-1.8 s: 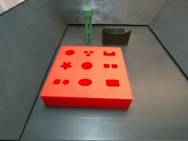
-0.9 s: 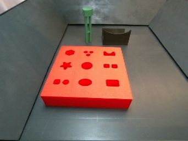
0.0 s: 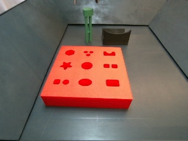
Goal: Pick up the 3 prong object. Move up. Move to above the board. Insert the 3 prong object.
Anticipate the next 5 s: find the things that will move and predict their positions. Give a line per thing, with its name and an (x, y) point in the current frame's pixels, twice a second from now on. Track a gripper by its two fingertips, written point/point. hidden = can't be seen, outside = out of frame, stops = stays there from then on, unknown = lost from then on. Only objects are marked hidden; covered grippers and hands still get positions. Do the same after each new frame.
green three-prong peg: (88, 24) (88, 24) (88, 24) (88, 24) (88, 24) (86, 24) (84, 24) (84, 23) (84, 15) (76, 8) (72, 4)
gripper: (97, 3)/(77, 5) (97, 7)/(77, 6) (95, 11)/(77, 8) (93, 20)/(78, 15) (93, 20)/(78, 15) (88, 19)/(82, 17) (87, 19)/(80, 17) (87, 18)/(80, 16) (87, 6)/(80, 5) outside outside

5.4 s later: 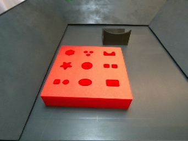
green three-prong peg: (69, 1) (78, 3) (90, 6) (93, 7) (92, 8) (94, 6) (96, 5) (98, 6) (105, 8) (105, 11) (103, 16)
gripper: outside outside outside outside outside outside outside outside outside outside (111, 1)/(98, 0)

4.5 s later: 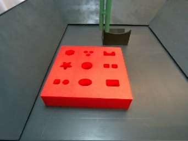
green three-prong peg: (105, 11) (103, 16) (102, 20) (101, 21) (99, 21) (95, 22) (93, 22) (92, 23) (91, 24) (91, 25) (90, 26)
gripper: outside (111, 1)/(98, 0) (110, 10)/(97, 8) (108, 11)/(95, 9) (106, 11)/(94, 9) (100, 11)/(88, 9) (100, 12)/(88, 9) (99, 13)/(87, 11) (99, 15)/(87, 13) (98, 16)/(86, 13) (98, 17)/(86, 14)

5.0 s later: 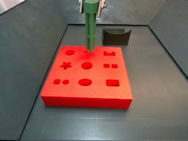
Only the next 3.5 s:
green three-prong peg: (90, 26) (90, 26) (90, 26) (91, 26) (91, 26) (90, 27) (89, 29) (88, 30)
gripper: (98, 17)/(86, 14) (98, 17)/(86, 14) (97, 18)/(85, 15) (98, 18)/(86, 15) (98, 18)/(87, 15) (97, 20)/(86, 17) (96, 21)/(85, 18) (95, 24)/(84, 21)

